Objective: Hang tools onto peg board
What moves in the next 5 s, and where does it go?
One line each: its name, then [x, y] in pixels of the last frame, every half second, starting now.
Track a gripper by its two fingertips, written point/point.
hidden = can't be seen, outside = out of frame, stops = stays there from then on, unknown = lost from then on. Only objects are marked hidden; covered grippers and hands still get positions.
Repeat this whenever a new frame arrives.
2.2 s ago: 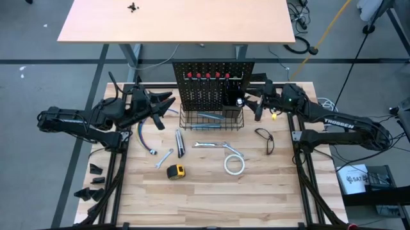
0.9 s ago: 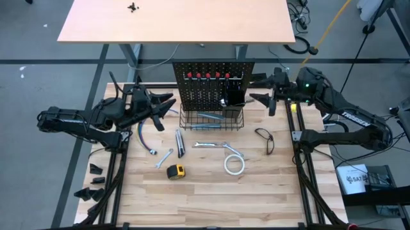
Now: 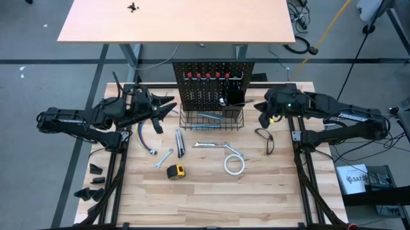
yellow and black tape measure: [176, 172] [176, 172] [176, 172] [176, 172] [176, 172] [176, 172] [176, 172] [176, 172] [176, 172] [180, 172] [193, 172]
robot's left gripper: [175, 97]/[177, 103] [174, 97]/[177, 102] [174, 97]/[177, 102] [178, 114]/[179, 120] [173, 132]/[173, 138] [165, 147]/[166, 152] [167, 147]/[167, 148] [164, 156]/[164, 157] [163, 168]/[163, 168] [170, 175]/[170, 175] [184, 173]/[184, 173]
robot's right gripper: [254, 106]/[254, 106] [245, 99]/[245, 99] [243, 95]/[243, 95] [243, 121]/[243, 121] [241, 149]/[241, 149] [234, 155]/[234, 155] [225, 151]/[225, 151] [222, 155]/[222, 155] [220, 161]/[220, 161] [220, 166]/[220, 166] [227, 173]/[227, 173]

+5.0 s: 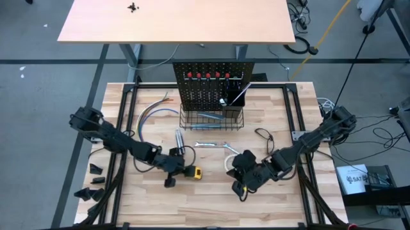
robot's left gripper: [184, 173]/[184, 173] [180, 165]/[180, 165] [171, 151]/[171, 151] [168, 152]/[168, 152] [172, 164]/[172, 164] [171, 153]/[171, 153] [174, 158]/[174, 158] [183, 163]/[183, 163] [179, 148]/[179, 148] [178, 143]/[181, 144] [176, 139]/[183, 140]
robot's right gripper: [227, 173]/[227, 173] [224, 171]/[224, 171] [193, 167]/[193, 167] [188, 165]/[188, 165] [190, 164]/[190, 164] [189, 160]/[189, 160] [190, 159]/[190, 159] [192, 161]/[192, 161] [197, 160]/[197, 160] [199, 159]/[199, 159] [202, 157]/[202, 157]

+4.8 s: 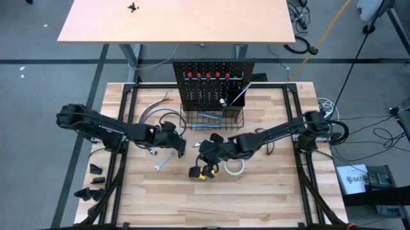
silver and black utility knife: [180, 143] [181, 143] [182, 142] [184, 143] [186, 143] [185, 143] [180, 145] [165, 135] [155, 123] [174, 119] [184, 116]
robot's left gripper: [177, 140]/[183, 142] [176, 141]/[183, 141] [177, 144]/[185, 145] [176, 149]/[181, 154] [177, 150]/[181, 155] [176, 154]/[180, 158] [174, 158]/[177, 163] [163, 144]/[162, 149] [153, 126]/[151, 135] [176, 125]/[175, 135] [186, 119]/[186, 129]
robot's right gripper: [199, 158]/[199, 158] [207, 156]/[207, 156] [209, 157]/[209, 157] [210, 157]/[210, 157] [210, 158]/[210, 158] [209, 160]/[209, 160] [209, 159]/[209, 159] [213, 153]/[213, 153] [201, 131]/[201, 129] [189, 123]/[189, 108] [186, 125]/[185, 109]

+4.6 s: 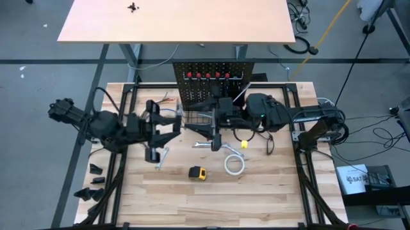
silver and black utility knife: [179, 118] [186, 115] [190, 113] [194, 112] [193, 118] [186, 128] [190, 126] [194, 121] [197, 119] hidden [199, 120]
robot's left gripper: [180, 123]/[180, 133] [188, 119]/[188, 129] [191, 117]/[191, 127] [185, 110]/[186, 124] [149, 92]/[152, 102] [148, 92]/[153, 101] [149, 92]/[154, 102] stops
robot's right gripper: [186, 124]/[186, 108] [185, 125]/[185, 108] [185, 120]/[185, 110] [188, 117]/[189, 107] [189, 126]/[191, 118] [184, 130]/[186, 124] [190, 124]/[192, 118] [197, 118]/[198, 113] [200, 118]/[201, 113] [201, 121]/[202, 109] [199, 125]/[200, 112]

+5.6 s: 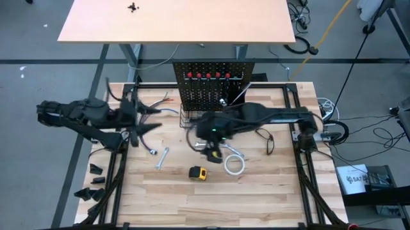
white tape roll: [234, 164] [234, 164] [234, 164] [234, 164] [234, 164] [234, 165] [234, 164] [227, 150] [217, 136] stops
robot's left gripper: [162, 111]/[162, 123] [177, 134]/[175, 146] [190, 137]/[190, 148] [190, 126]/[193, 135] [187, 130]/[190, 138] [187, 131]/[190, 139] [188, 134]/[190, 143] [190, 136]/[193, 139] [193, 136]/[196, 134] [201, 138]/[204, 135] [208, 137]/[212, 135]
robot's right gripper: [200, 153]/[201, 138] [231, 165]/[237, 151] [239, 164]/[248, 153] [239, 163]/[250, 156] [238, 166]/[248, 160] [240, 167]/[243, 165] [241, 160]/[243, 160] [229, 142]/[230, 141] [221, 129]/[222, 128] [219, 127]/[220, 126] [219, 127]/[220, 126]

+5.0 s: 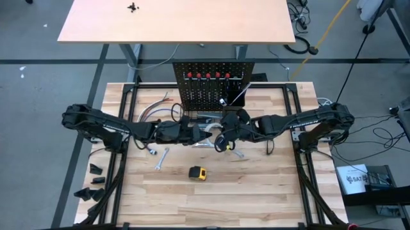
white tape roll: [216, 135] [217, 135] [217, 136] [216, 135] [211, 130] [210, 123] [224, 125] [231, 121] stops
robot's left gripper: [208, 137]/[212, 135] [209, 135]/[211, 134] [211, 137]/[213, 137] [212, 137]/[213, 137] [203, 130]/[204, 130] [204, 123]/[204, 126] [219, 123]/[219, 127] [227, 120]/[227, 123] [227, 121]/[227, 124] [226, 121]/[226, 130] [221, 120]/[222, 132]
robot's right gripper: [219, 127]/[220, 126] [220, 127]/[221, 126] [220, 128]/[221, 127] [220, 130]/[222, 127] [233, 144]/[235, 135] [252, 141]/[254, 132] [256, 147]/[259, 140] [253, 148]/[256, 142] stops

